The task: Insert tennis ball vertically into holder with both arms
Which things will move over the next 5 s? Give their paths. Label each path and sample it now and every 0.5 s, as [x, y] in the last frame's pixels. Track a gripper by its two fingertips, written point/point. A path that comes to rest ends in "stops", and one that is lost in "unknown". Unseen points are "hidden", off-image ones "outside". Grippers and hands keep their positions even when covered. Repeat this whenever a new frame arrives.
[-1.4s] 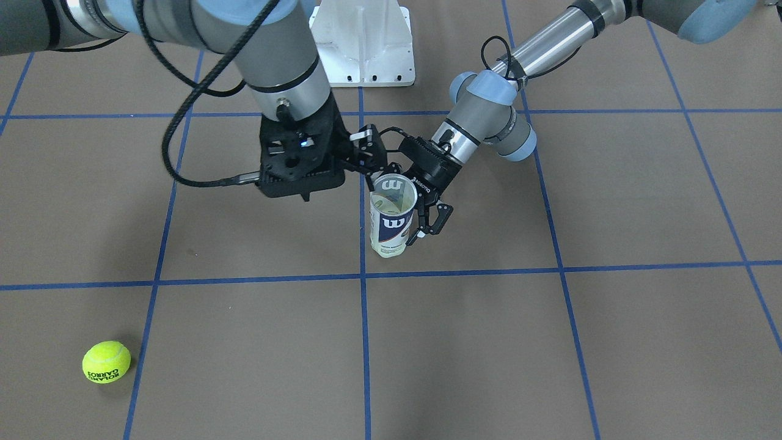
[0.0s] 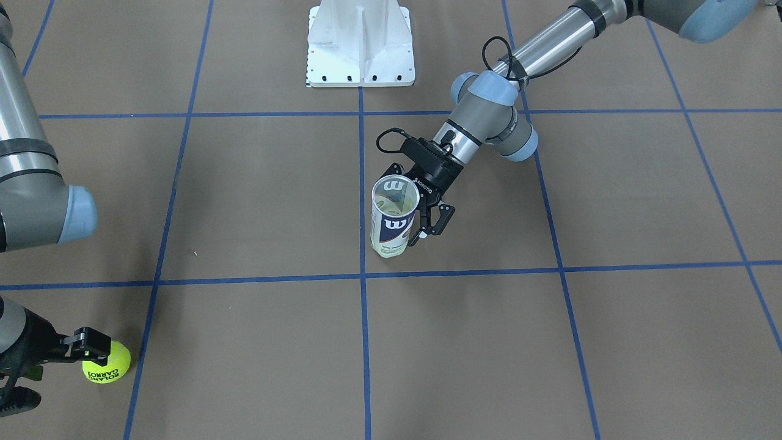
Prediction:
yellow tennis ball: [106, 362] [106, 362] [106, 362] [105, 366] [125, 367] [186, 354] [250, 327] [320, 275] [390, 223] [401, 210] [400, 204]
robot's right gripper: [103, 362]/[44, 376] [119, 357]/[62, 370] [131, 357]/[75, 370] [131, 360]/[81, 372] [124, 382]/[82, 393] [200, 377]/[153, 384] [276, 327]/[229, 333] [358, 268]/[312, 274] [417, 218]/[372, 223] [428, 196]/[386, 200] [424, 194]/[384, 197]

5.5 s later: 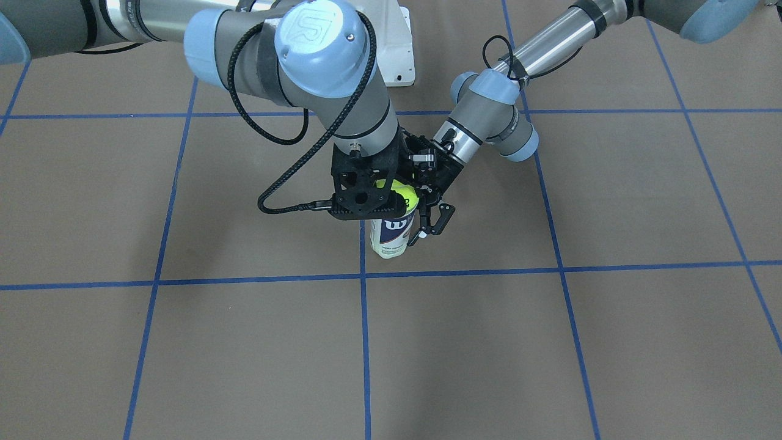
yellow tennis ball: [398, 199] [395, 208] [392, 216] stops
robot's left gripper: [407, 245]/[374, 216] [408, 245]/[375, 216] [408, 244]/[374, 216] [409, 242]/[375, 213] [438, 224]/[406, 195] [492, 223]/[457, 192] [633, 256]/[579, 229] [730, 297]/[668, 279] outside/[739, 256] outside outside
robot's right gripper: [418, 195]/[379, 197] [424, 191]/[371, 194] [427, 182]/[371, 186] [428, 179]/[371, 183] [425, 162]/[365, 168] [324, 175]/[264, 181] [133, 232]/[71, 238] outside outside outside outside

